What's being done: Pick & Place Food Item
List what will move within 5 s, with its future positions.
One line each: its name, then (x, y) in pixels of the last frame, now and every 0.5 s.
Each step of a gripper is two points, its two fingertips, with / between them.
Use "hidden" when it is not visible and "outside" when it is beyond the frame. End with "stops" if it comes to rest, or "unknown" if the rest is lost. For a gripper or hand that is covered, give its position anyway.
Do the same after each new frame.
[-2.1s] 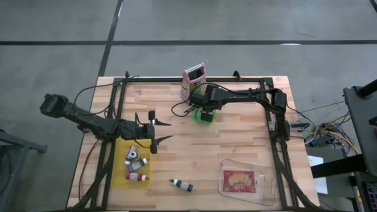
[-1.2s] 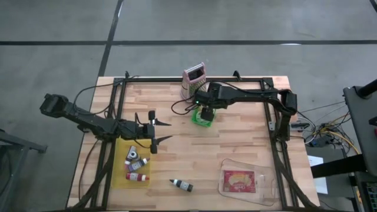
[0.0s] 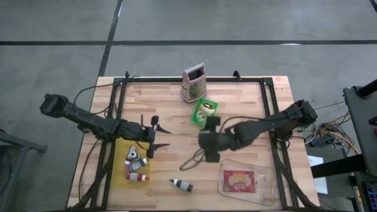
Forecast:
black bottle with white label: (182, 185) (182, 185) (182, 185) (182, 185) (182, 185) (182, 185) (182, 186) (182, 186) (178, 181) (170, 172) (163, 162)
robot's left gripper: (172, 133)/(171, 144) (170, 151)/(166, 161) (177, 163)/(173, 173) (175, 168)/(170, 178) (173, 175)/(168, 184) (177, 179)/(173, 189) (179, 179)/(175, 188) (178, 179)/(175, 189) (179, 181)/(176, 188) (175, 180)/(173, 184) (163, 162)/(161, 167)
robot's right gripper: (200, 143)/(201, 130) (202, 157)/(202, 144) (204, 161)/(204, 148) (206, 179)/(204, 166) stops

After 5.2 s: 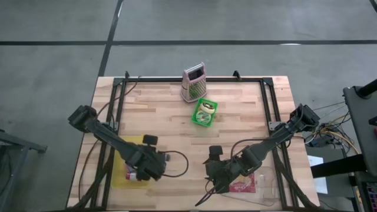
black bottle with white label: (160, 158) hidden hidden hidden hidden hidden hidden hidden (143, 144) stops
robot's left gripper: (154, 154)/(153, 158) (144, 146)/(143, 151) (142, 146)/(141, 150) (129, 143)/(129, 147) (127, 139)/(126, 144) (133, 141)/(132, 145) (141, 137)/(136, 146) (145, 134)/(140, 145) (140, 122)/(138, 133) (143, 135)/(142, 141) (143, 150)/(143, 150)
robot's right gripper: (206, 178)/(204, 164) (206, 178)/(204, 164) (206, 178)/(204, 164) (206, 178)/(204, 164) (205, 177)/(204, 164) (206, 177)/(204, 164) (206, 177)/(204, 164) (206, 177)/(204, 164) (203, 173)/(201, 160) (197, 174)/(195, 166) (198, 177)/(198, 177)

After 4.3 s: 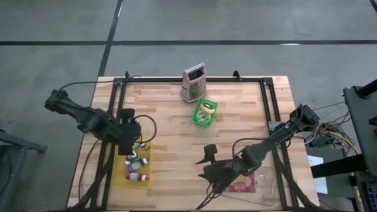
robot's left gripper: (140, 126)/(140, 136) (145, 149)/(145, 149) (133, 155)/(133, 155) (128, 164)/(128, 164) (130, 170)/(130, 170) (135, 165)/(135, 165) (140, 155)/(140, 155) (141, 150)/(141, 150) (139, 148)/(139, 148) (138, 144)/(138, 144) (140, 139)/(140, 139)
robot's right gripper: (199, 174)/(197, 164) (194, 175)/(194, 175) (216, 177)/(216, 177) (231, 161)/(231, 161) (240, 162)/(240, 162) (242, 159)/(242, 159) (239, 153)/(239, 153) (235, 146)/(235, 146) (237, 140)/(237, 139) (239, 138)/(239, 138) (241, 134)/(241, 134)

